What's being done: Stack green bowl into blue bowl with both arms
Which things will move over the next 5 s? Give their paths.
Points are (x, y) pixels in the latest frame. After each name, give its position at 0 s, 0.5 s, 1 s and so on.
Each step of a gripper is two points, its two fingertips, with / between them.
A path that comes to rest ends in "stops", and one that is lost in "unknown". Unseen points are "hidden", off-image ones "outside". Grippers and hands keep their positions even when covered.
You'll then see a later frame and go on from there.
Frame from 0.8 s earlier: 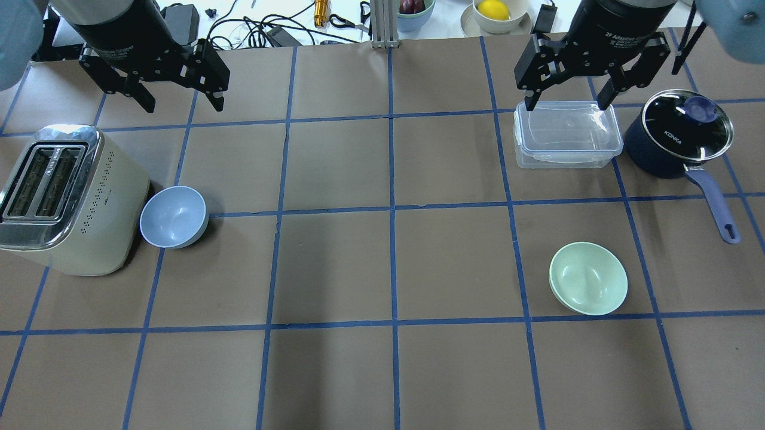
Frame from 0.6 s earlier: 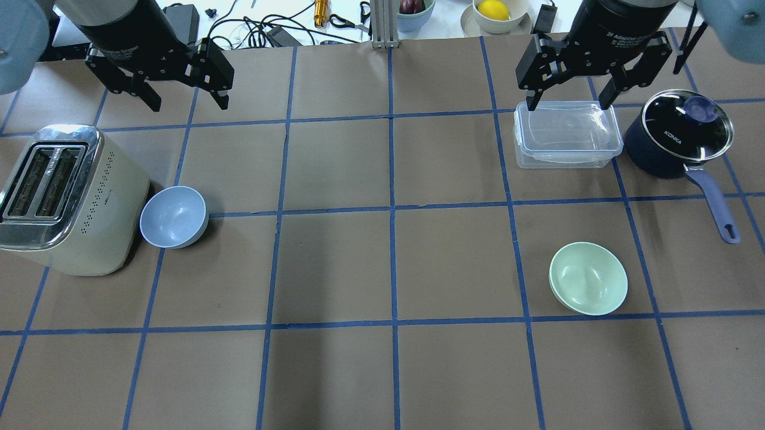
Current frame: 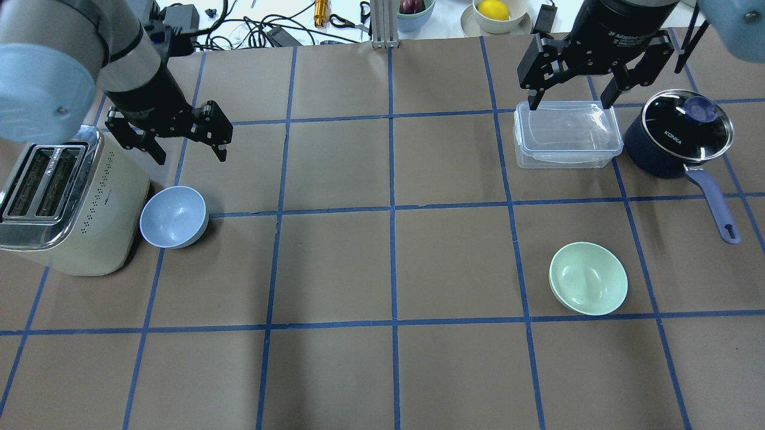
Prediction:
blue bowl: (173, 217) (173, 217) (180, 216) (199, 212) (234, 205) (315, 204) (373, 208) (378, 210) (384, 212) stops
green bowl: (588, 278) (588, 278) (588, 278) (588, 278) (588, 278) (588, 278) (588, 278) (588, 278) (588, 278) (579, 263) (557, 226)
robot's left gripper: (166, 159)/(222, 156) (173, 213)/(218, 212) (185, 219)/(223, 222) (204, 219)/(212, 220) (265, 200)/(267, 200) (367, 186)/(369, 185) (405, 201)/(407, 201) (386, 176)/(402, 172) (264, 108)/(317, 104) (169, 96)/(232, 94) (159, 120)/(223, 119)
robot's right gripper: (534, 104)/(600, 104) (534, 103)/(601, 103) (533, 104)/(601, 104) (533, 105)/(601, 105) (534, 107)/(601, 107) (550, 108)/(615, 105) (615, 131)/(675, 129) (618, 200)/(671, 203) (600, 266)/(648, 269) (602, 286)/(627, 288) (611, 259)/(613, 260)

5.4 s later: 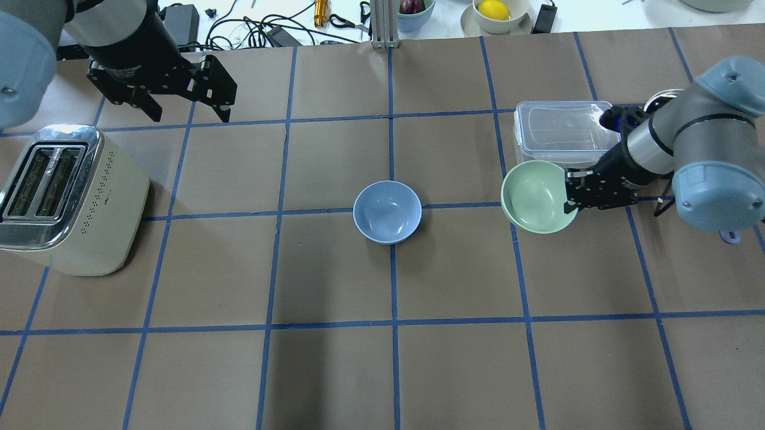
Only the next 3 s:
green bowl: (539, 197) (440, 183) (393, 197) (387, 207) stops
robot's right gripper: (566, 209)/(568, 210) (469, 195)/(471, 196) (422, 208)/(424, 209) (417, 202)/(443, 211) (457, 172)/(507, 186) (499, 141)/(564, 145) (502, 120)/(569, 119)

